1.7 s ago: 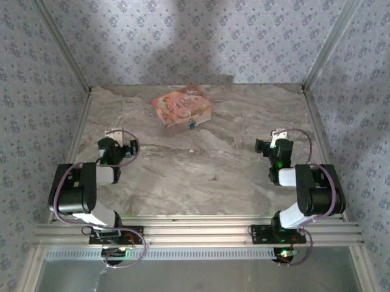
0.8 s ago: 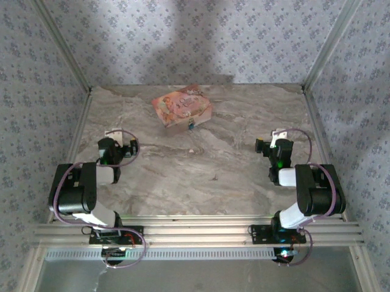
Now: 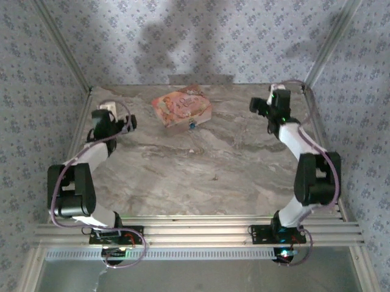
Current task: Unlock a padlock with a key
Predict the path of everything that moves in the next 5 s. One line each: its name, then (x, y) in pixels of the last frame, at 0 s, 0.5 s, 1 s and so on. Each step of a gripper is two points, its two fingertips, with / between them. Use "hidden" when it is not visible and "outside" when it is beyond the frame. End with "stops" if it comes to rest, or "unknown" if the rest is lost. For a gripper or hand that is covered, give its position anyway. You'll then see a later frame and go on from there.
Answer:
pink illustrated box: (182, 109) (178, 118) (173, 127) (169, 136) stops
small blue padlock: (192, 125) (186, 135) (180, 145) (174, 156) (176, 155) hidden hidden hidden hidden (176, 155) (174, 155)
small metal keys: (214, 178) (214, 178) (214, 178) (214, 178) (214, 178) hidden hidden hidden hidden (201, 138) (197, 132)
robot's left gripper: (112, 121)/(131, 118) (152, 119)/(162, 113) (154, 126)/(161, 122) (136, 145)/(148, 141) (151, 142)/(165, 143) (210, 170)/(217, 175) (212, 174)/(219, 179) (215, 177)/(215, 177) (209, 162)/(209, 163) (200, 137)/(201, 137) (198, 129)/(198, 129)
robot's right gripper: (256, 102)/(275, 105) (204, 95)/(218, 96) (198, 107)/(207, 108) (186, 128)/(198, 127) (213, 124)/(228, 126) (236, 152)/(251, 157) (237, 158)/(251, 163) (237, 157)/(251, 163) (234, 149)/(246, 156) (217, 133)/(222, 135) (199, 141)/(205, 137)

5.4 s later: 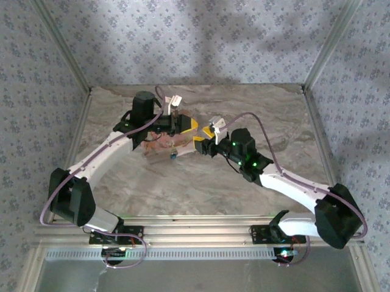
small metal keys: (197, 129) (197, 127) (197, 127) (196, 127) (195, 126) (194, 132) (194, 143) (194, 154) (185, 147) (185, 128) (185, 125)
robot's left gripper: (196, 125)/(196, 125) (196, 124)/(196, 123) (196, 124)/(196, 124) (195, 125)/(195, 124) (192, 126)/(194, 125) (179, 128)/(182, 132) (190, 149)/(191, 155) (193, 155)/(193, 156) (185, 144)/(185, 144) (183, 124)/(183, 124) (182, 123)/(182, 123)
robot's right gripper: (194, 138)/(204, 130) (192, 136)/(202, 128) (191, 133)/(199, 125) (193, 129)/(196, 126) (197, 131)/(197, 131) (196, 144)/(196, 144) (196, 160)/(196, 160) (195, 161)/(195, 161) (211, 145)/(217, 138) (203, 130)/(209, 127) (189, 130)/(194, 127)

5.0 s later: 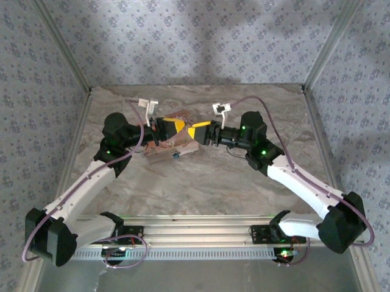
small metal keys: (185, 125) (186, 126) (188, 128) (195, 140) (197, 153) (197, 153) (195, 153) (190, 145) hidden hidden hidden
robot's left gripper: (182, 123)/(182, 123) (183, 123)/(183, 123) (184, 125)/(185, 127) (185, 137)/(188, 146) (193, 146)/(196, 156) (197, 154)/(197, 155) (194, 150)/(194, 150) (188, 143)/(188, 144) (193, 138)/(193, 138) (192, 135)/(192, 136) (196, 136)/(196, 136)
robot's right gripper: (189, 130)/(194, 127) (188, 127)/(191, 125) (189, 130)/(189, 130) (201, 147)/(201, 147) (203, 155)/(203, 155) (202, 155)/(202, 155) (202, 150)/(206, 143) (208, 122)/(217, 123) (198, 128)/(205, 133) (199, 128)/(205, 134) (198, 131)/(201, 134)

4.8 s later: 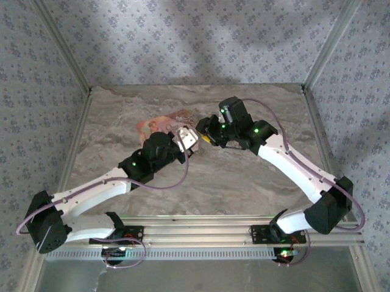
pink illustrated box: (169, 136) (169, 136) (169, 136) (169, 136) (169, 136) (169, 136) (169, 136) (169, 136) (169, 136) (170, 136) (188, 138)
small blue padlock: hidden hidden (176, 155) (175, 155) (175, 155) (174, 155) (176, 155) (175, 155) (174, 155) (176, 155) (188, 158)
small metal keys: hidden hidden (184, 135) (185, 131) (187, 127) (188, 124) (186, 124) (169, 133) (138, 144) hidden hidden
robot's left gripper: (195, 135)/(195, 136) (197, 137)/(197, 137) (174, 127)/(183, 134) (182, 123)/(186, 127) (187, 121)/(188, 123) (186, 120)/(187, 121) (184, 121)/(184, 121) (167, 132)/(167, 132) (136, 142)/(136, 142) (138, 149)/(138, 149) (157, 144)/(157, 144)
robot's right gripper: (197, 130)/(203, 135) (199, 132)/(199, 132) (201, 122)/(201, 122) (190, 107)/(190, 107) (186, 111)/(186, 111) (183, 112)/(183, 112) (181, 114)/(183, 111) (191, 116)/(200, 115) (196, 124)/(204, 125) (196, 132)/(202, 133) (212, 140)/(218, 141)

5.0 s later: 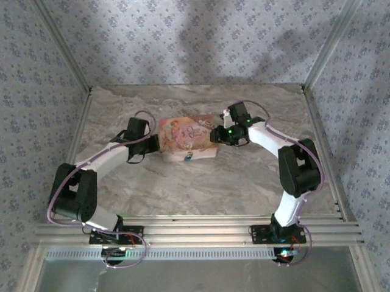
pink illustrated box: (188, 138) (195, 139) (197, 140) (197, 140) (198, 138) (198, 135) (199, 135) (198, 139) (196, 141) (190, 140) (190, 138)
small blue padlock: (188, 158) (195, 158) hidden hidden hidden hidden hidden hidden (196, 151) (187, 157) (182, 158)
small metal keys: hidden hidden hidden hidden (171, 168) (170, 171) (174, 174) (183, 171) (186, 163) (188, 161) (179, 161)
robot's left gripper: (157, 144)/(157, 144) (164, 143)/(165, 143) (159, 151)/(159, 151) (171, 164)/(171, 164) (168, 170)/(168, 170) (166, 172)/(166, 172) (171, 178)/(171, 178) (179, 173)/(179, 173) (184, 165)/(184, 165) (187, 162)/(187, 162) (181, 162)/(181, 163)
robot's right gripper: (211, 140)/(218, 141) (227, 139)/(239, 140) (206, 165)/(219, 164) (194, 159)/(206, 159) (195, 159)/(205, 158) (199, 155)/(203, 155) (199, 155)/(202, 155) (200, 156)/(202, 156) (199, 150)/(201, 150) (197, 149)/(197, 149) (196, 152)/(197, 152)

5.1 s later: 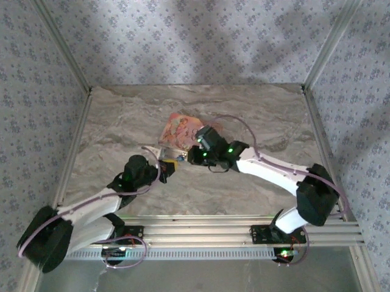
pink illustrated box: (190, 138) (190, 137) (190, 135) (190, 135) (189, 134) (189, 132) (189, 129) (194, 133) (190, 141) (186, 145) (186, 144)
small metal keys: (178, 161) (170, 167) (166, 170) (159, 173) (157, 173) (157, 173) (159, 173) (173, 172) (180, 170) (185, 172) (185, 167)
robot's left gripper: (176, 162)/(176, 163) (167, 171)/(167, 171) (165, 172)/(165, 172) (156, 176)/(156, 176) (154, 176)/(155, 176) (154, 176)/(155, 176) (155, 176)/(155, 176) (171, 175)/(171, 175) (179, 171)/(179, 171) (184, 173)/(184, 173) (184, 168)/(184, 168)
robot's right gripper: (191, 157)/(193, 157) (194, 162)/(198, 162) (196, 161)/(207, 160) (181, 158)/(194, 157) (182, 153)/(193, 153) (185, 150)/(195, 151) (189, 148)/(192, 148) (196, 149)/(199, 149) (197, 156)/(200, 156) (194, 157)/(197, 158) (192, 155)/(194, 157)

